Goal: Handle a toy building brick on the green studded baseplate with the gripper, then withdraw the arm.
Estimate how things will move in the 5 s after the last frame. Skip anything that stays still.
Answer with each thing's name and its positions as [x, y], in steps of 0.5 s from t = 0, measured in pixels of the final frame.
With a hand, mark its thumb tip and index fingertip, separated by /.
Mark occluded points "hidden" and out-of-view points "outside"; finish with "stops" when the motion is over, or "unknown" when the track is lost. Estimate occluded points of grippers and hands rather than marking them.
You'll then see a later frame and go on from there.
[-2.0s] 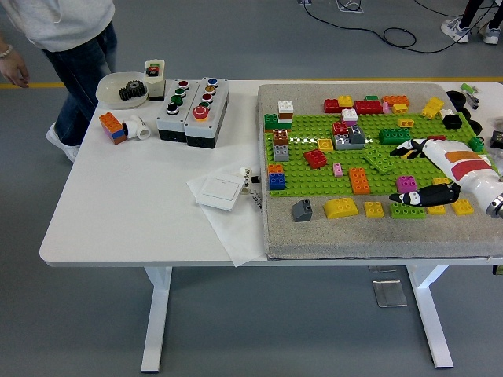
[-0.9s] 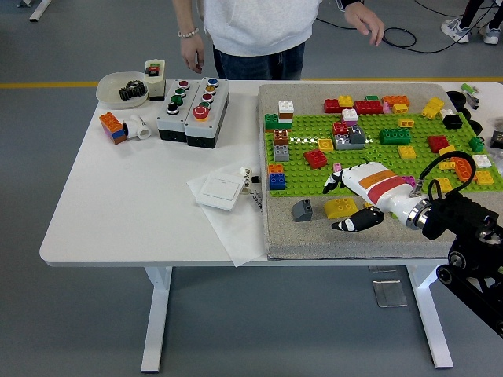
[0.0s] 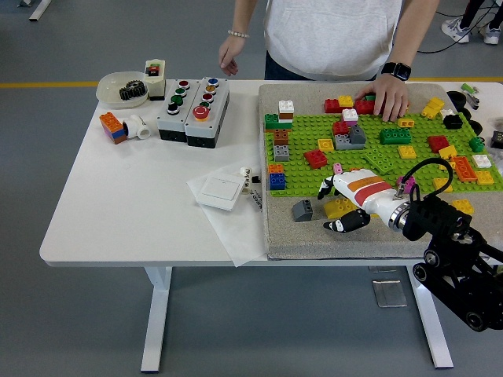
yellow curved brick: [340, 208] [340, 208] [341, 208] [343, 202] [344, 184] [350, 172] [353, 179] [356, 183] stops
robot hand: [324, 225]/[319, 198] [330, 220]/[329, 199] [331, 219]/[332, 200] [332, 211]/[336, 192] [334, 193]/[339, 175] [342, 181]/[346, 163] [342, 187]/[346, 170] [345, 192]/[348, 174] [348, 192]/[351, 174] [349, 191]/[351, 170] [351, 192]/[350, 167]
human hand on the left: [222, 67]/[234, 74] [223, 76]/[234, 82] [221, 76]/[228, 81] stops

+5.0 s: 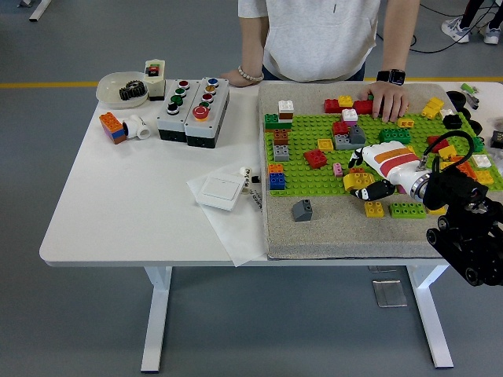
robot hand: [351, 192]/[350, 167] [351, 193]/[350, 165] [346, 201]/[340, 164] [345, 206]/[343, 172] [347, 209]/[347, 177] [348, 211]/[349, 180] [347, 213]/[348, 182] [349, 213]/[350, 183] [350, 214]/[351, 184] [347, 216]/[348, 187] [347, 217]/[348, 188]

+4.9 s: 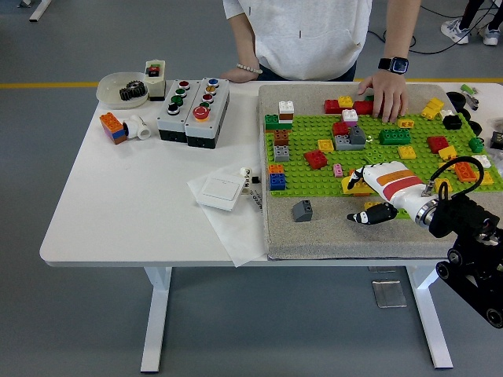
robot hand: [347, 217]/[349, 188] [344, 217]/[346, 188] [345, 216]/[347, 187] [350, 215]/[352, 186] [348, 216]/[350, 188] [347, 217]/[349, 188] [348, 211]/[350, 183] [348, 207]/[352, 178] [349, 205]/[353, 176] [353, 200]/[359, 170] [373, 193]/[380, 162]
human hand on the left: [219, 76]/[226, 82] [219, 76]/[226, 82] [219, 76]/[226, 82] [219, 76]/[226, 82] [219, 76]/[226, 82] [219, 76]/[226, 82] [224, 73]/[230, 78] [283, 97]/[283, 109] [362, 144]/[356, 167] [360, 149]/[352, 174] [303, 93]/[296, 103]
human hand on the right: [359, 93]/[375, 118] [357, 96]/[373, 117] [355, 100]/[372, 119] [355, 100]/[371, 121] [318, 21]/[307, 32] [317, 5]/[308, 18] [354, 61]/[361, 80] [380, 102]/[397, 124] [380, 103]/[397, 125] [380, 103]/[396, 125] [385, 104]/[398, 123]

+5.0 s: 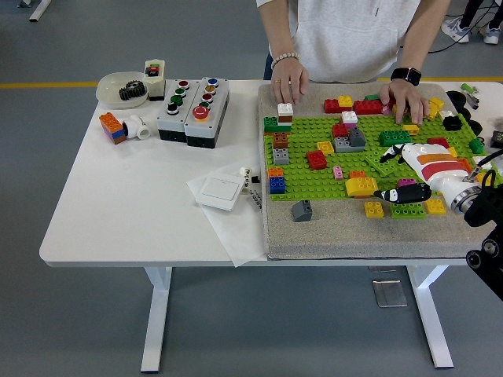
robot hand: [373, 193]/[380, 162] [400, 196]/[406, 164] [404, 194]/[411, 167] [395, 192]/[400, 170] [396, 195]/[398, 175] [399, 196]/[402, 177] [401, 196]/[404, 177] [402, 196]/[405, 177] [402, 194]/[405, 177] [402, 193]/[406, 176] [401, 189]/[406, 175]
human hand on the left: [303, 93]/[296, 103] [288, 104]/[267, 120] stops

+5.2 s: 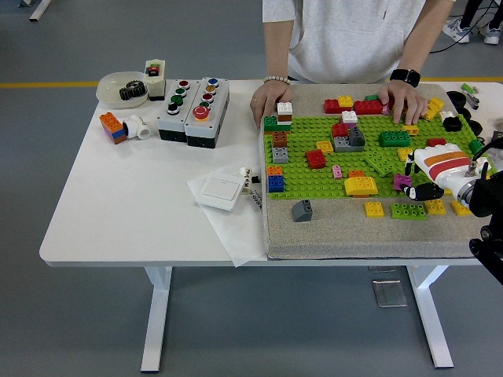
magenta square brick: [402, 182] [403, 184] [404, 186] [406, 186] [406, 186] [406, 186] [405, 186] [405, 186] [405, 184] [400, 177] [384, 173]
robot hand: [401, 186]/[406, 174] [399, 187]/[405, 175] [400, 191]/[404, 175] [404, 194]/[405, 173] [403, 194]/[405, 173] [402, 194]/[404, 174] [403, 195]/[406, 176] [402, 196]/[407, 177] [401, 194]/[407, 175] [396, 188]/[402, 169] [380, 184]/[387, 165]

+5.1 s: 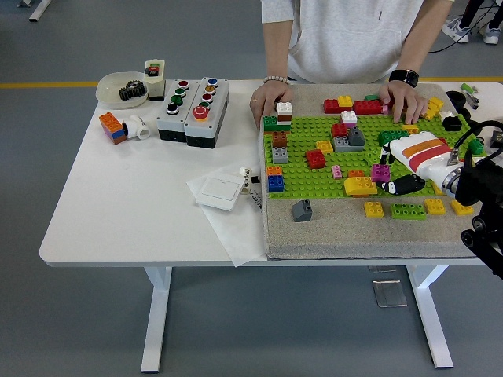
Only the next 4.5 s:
magenta square brick: [380, 173] [366, 175] stops
robot hand: [376, 184]/[383, 164] [362, 186]/[369, 167] [360, 188]/[366, 169] [361, 189]/[366, 170] [361, 189]/[366, 170] [361, 189]/[366, 170] [363, 189]/[367, 169] [363, 192]/[363, 169] [361, 190]/[360, 167] [361, 190]/[357, 153]

